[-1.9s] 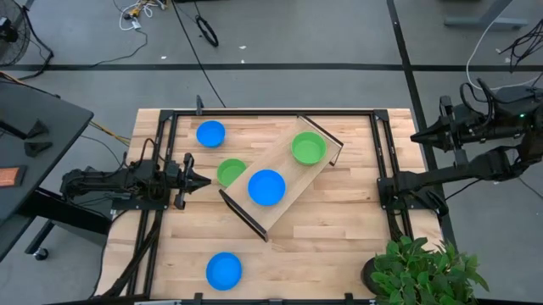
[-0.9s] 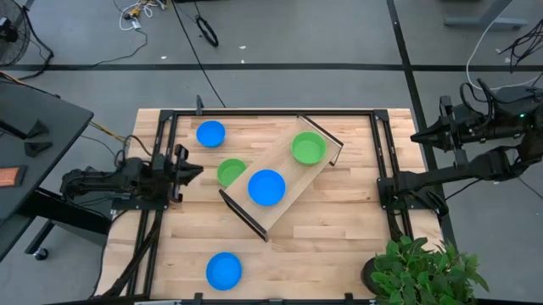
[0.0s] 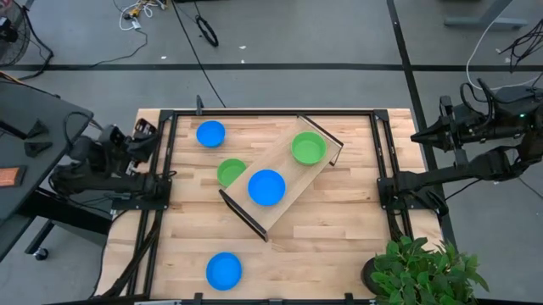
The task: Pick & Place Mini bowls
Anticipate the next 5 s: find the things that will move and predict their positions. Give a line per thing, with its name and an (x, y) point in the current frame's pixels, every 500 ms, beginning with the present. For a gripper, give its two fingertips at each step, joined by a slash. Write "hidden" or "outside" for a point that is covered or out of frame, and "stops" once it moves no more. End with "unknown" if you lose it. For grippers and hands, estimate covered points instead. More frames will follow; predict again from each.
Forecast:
robot's left gripper: (158, 136)/(157, 138) (160, 130)/(159, 134) (164, 131)/(158, 142) (166, 141)/(152, 160) (174, 165)/(157, 180) (176, 173)/(158, 186) (171, 209)/(150, 217) (177, 227)/(156, 236) (176, 232)/(154, 243) (181, 233)/(161, 244) (198, 238)/(181, 250)

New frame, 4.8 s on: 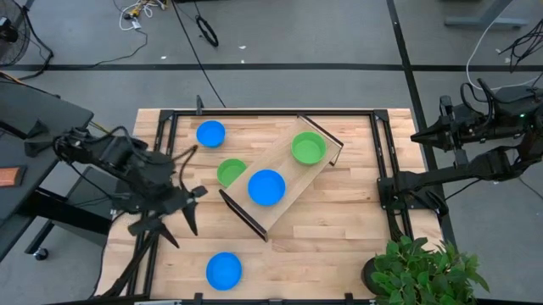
robot's left gripper: (194, 236)/(176, 248) (203, 231)/(191, 244) (200, 228)/(196, 243) (200, 240)/(203, 254) (202, 252)/(207, 266) (202, 256)/(207, 270) (208, 261)/(213, 275) (212, 257)/(217, 271) (210, 254)/(214, 267) (211, 259)/(217, 272) (210, 259)/(217, 270)

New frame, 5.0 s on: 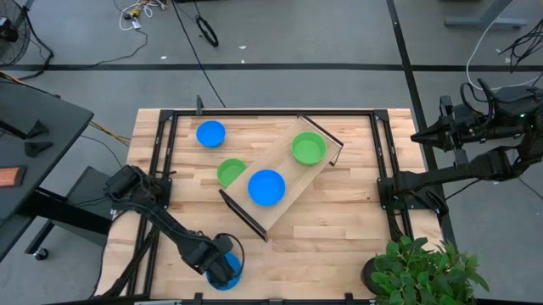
robot's left gripper: (210, 259)/(217, 270) (204, 263)/(212, 274) (204, 264)/(214, 273) (205, 263)/(216, 271) (206, 263)/(217, 270) (208, 265)/(216, 270) (207, 265)/(215, 269) (207, 266)/(213, 269) stops

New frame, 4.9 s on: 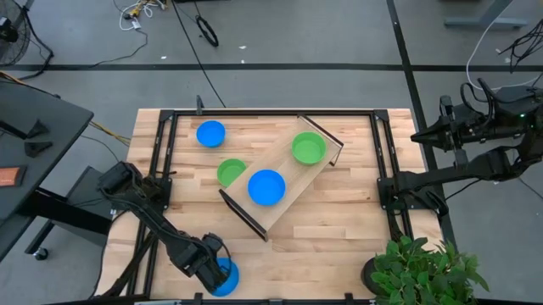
blue mini bowl: (221, 277) (222, 269) (228, 251) (241, 226) (255, 197) (262, 186) (265, 179) (268, 173) (271, 172) (268, 176) (266, 183)
robot's left gripper: (207, 269)/(208, 270) (205, 267)/(205, 267) (214, 243)/(214, 243) (227, 218)/(227, 218) (240, 191)/(240, 191) (249, 179)/(249, 179) (250, 173)/(250, 173) (254, 167)/(254, 167) (257, 168)/(257, 168) (253, 172)/(253, 172) (253, 176)/(253, 176)

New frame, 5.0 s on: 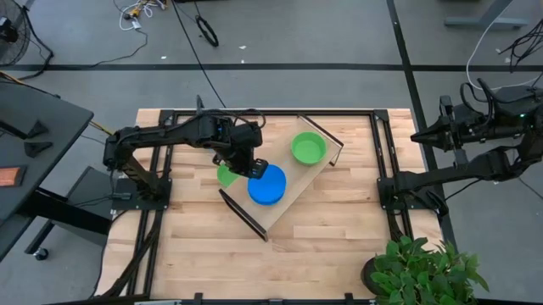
robot's left gripper: (253, 176)/(253, 176) (253, 179)/(253, 179) (253, 178)/(256, 179) (253, 178)/(258, 181) (257, 168)/(261, 172) (233, 159)/(237, 164) (233, 154)/(236, 160) (226, 148)/(230, 154) (214, 151)/(219, 156) (216, 157)/(222, 160) (218, 161)/(223, 164)

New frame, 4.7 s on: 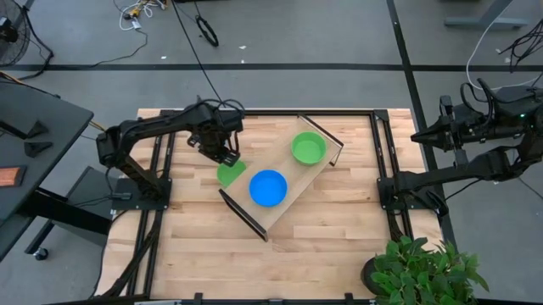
green mini bowl: (232, 174) (232, 174) (232, 174) (232, 174) (232, 174) (232, 174) (232, 174) (231, 173) (230, 173) (231, 157) (232, 136)
robot's left gripper: (217, 160)/(223, 163) (219, 163)/(224, 166) (220, 165)/(225, 167) (220, 167)/(225, 169) (220, 167)/(225, 169) (221, 167)/(225, 169) (222, 168)/(223, 169) (223, 168)/(223, 168) (220, 166)/(220, 166) (216, 150)/(216, 150) (219, 127)/(219, 127)

